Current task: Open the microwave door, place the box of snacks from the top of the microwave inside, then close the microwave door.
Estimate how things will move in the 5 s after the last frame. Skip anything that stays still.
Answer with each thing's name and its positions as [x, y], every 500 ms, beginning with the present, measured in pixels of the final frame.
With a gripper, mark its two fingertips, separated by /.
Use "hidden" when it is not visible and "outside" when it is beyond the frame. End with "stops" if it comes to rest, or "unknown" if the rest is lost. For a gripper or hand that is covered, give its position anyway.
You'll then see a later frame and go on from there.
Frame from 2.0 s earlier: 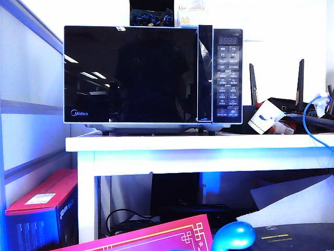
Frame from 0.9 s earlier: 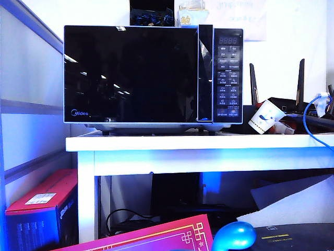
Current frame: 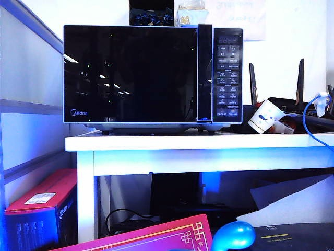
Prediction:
right gripper: outside outside [206, 27]/[246, 33] [191, 51]/[233, 55] [189, 61]/[225, 64] [198, 63]/[213, 64] [198, 63]/[214, 64] [199, 59]/[214, 60] [196, 51]/[213, 52] [195, 41]/[212, 42] [192, 31]/[217, 32]

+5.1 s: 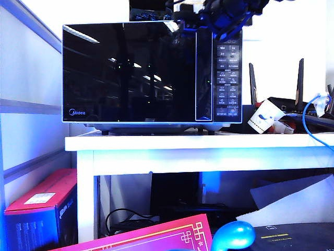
small white snack box: [193, 16] [193, 16] [193, 16] [193, 16] [192, 16] [190, 16] [188, 16] stops
right gripper: [191, 30]/[217, 31] [189, 6]/[221, 7] [191, 0]/[222, 2] [192, 0]/[221, 2] [191, 1]/[220, 3] [188, 5]/[216, 8] outside outside outside outside [213, 25]/[221, 36]

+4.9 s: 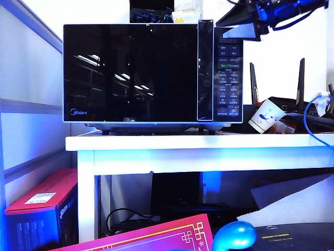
left gripper: outside outside outside outside [116, 2]/[114, 0] [123, 3]/[121, 0] [138, 14]/[140, 3] [141, 17]/[146, 3] [140, 18]/[147, 3] stops
right gripper: [216, 25]/[222, 36] [203, 29]/[212, 37] [198, 23]/[209, 33] [196, 17]/[206, 30] [195, 11]/[204, 28] [196, 8]/[204, 27] [195, 7]/[202, 26] [194, 7]/[201, 26] [208, 0]/[211, 7] [211, 11]/[217, 20] [209, 13]/[214, 25]

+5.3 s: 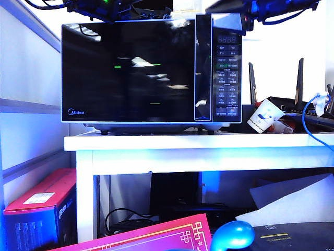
left gripper: [142, 19]/[149, 2] [141, 8]/[144, 0] [141, 11]/[145, 1] [143, 19]/[149, 2] [141, 13]/[144, 0] outside outside outside outside [141, 16]/[146, 1] [141, 16]/[146, 1]
right gripper: [206, 10]/[210, 23] [204, 3]/[209, 8] [208, 0]/[212, 0] [216, 0]/[219, 3] [223, 2]/[226, 14] [215, 9]/[218, 27] [208, 9]/[211, 31] [206, 0]/[208, 16] [207, 0]/[211, 1] [214, 0]/[218, 3] [217, 11]/[224, 19]

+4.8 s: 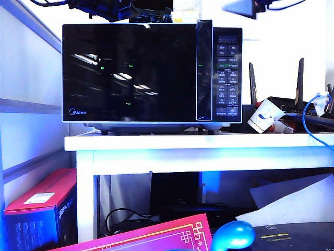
black microwave door: [137, 73] [137, 73] [134, 71] [126, 66] [128, 66] [130, 66] [132, 68] [132, 68] [125, 64] [112, 61] [101, 60]
left gripper: [141, 17]/[147, 1] [140, 13]/[144, 0] [128, 1]/[125, 0] outside [132, 2]/[135, 0] [137, 5]/[140, 0] [135, 11]/[141, 1] [135, 11]/[141, 1] outside outside outside
right gripper: [219, 0]/[222, 8] [213, 25]/[226, 33] [207, 27]/[218, 35] [191, 6]/[198, 22] outside outside [206, 0]/[210, 1] [198, 12]/[203, 20] [185, 4]/[189, 11] outside outside

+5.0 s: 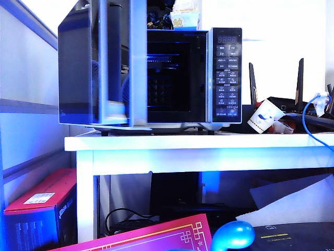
black microwave door: [102, 60] [62, 59] [37, 59] [33, 59] [37, 59] stops
small white snack box: [186, 17] [186, 17] [186, 17] [186, 17] [186, 17] [186, 17] [186, 17] [186, 17] [186, 17] [189, 17] [193, 17]
left gripper: outside outside [125, 4]/[125, 1] [127, 4]/[128, 1] [126, 6]/[127, 3] [114, 10]/[116, 7] [112, 11]/[114, 8] stops
right gripper: outside outside outside outside outside outside [163, 1]/[209, 2] [162, 1]/[208, 1] [163, 9]/[208, 8] [167, 13]/[211, 11] [170, 20]/[214, 17]

